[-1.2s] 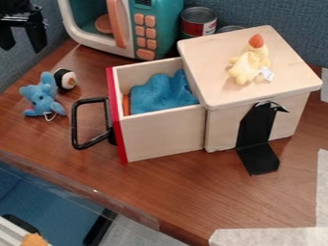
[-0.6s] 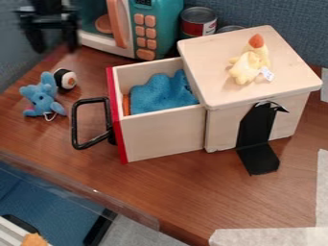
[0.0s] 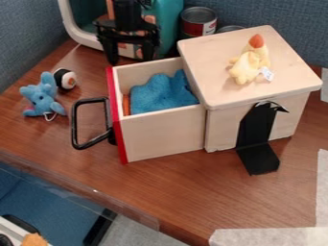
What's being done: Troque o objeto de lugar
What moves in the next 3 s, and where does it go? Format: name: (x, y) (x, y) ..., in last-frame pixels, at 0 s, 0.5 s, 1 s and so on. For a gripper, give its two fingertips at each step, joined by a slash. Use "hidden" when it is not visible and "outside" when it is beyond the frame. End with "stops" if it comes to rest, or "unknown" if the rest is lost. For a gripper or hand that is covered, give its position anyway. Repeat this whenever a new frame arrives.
orange toy carrot with green top: hidden hidden hidden (133, 71) (142, 90) (154, 114) (166, 138)
black robot gripper: (114, 65)/(147, 63) (118, 70)/(152, 68) (121, 75)/(149, 73) (122, 73)/(144, 71) (131, 87)/(153, 90) (141, 107)/(165, 115) (152, 127)/(177, 140)

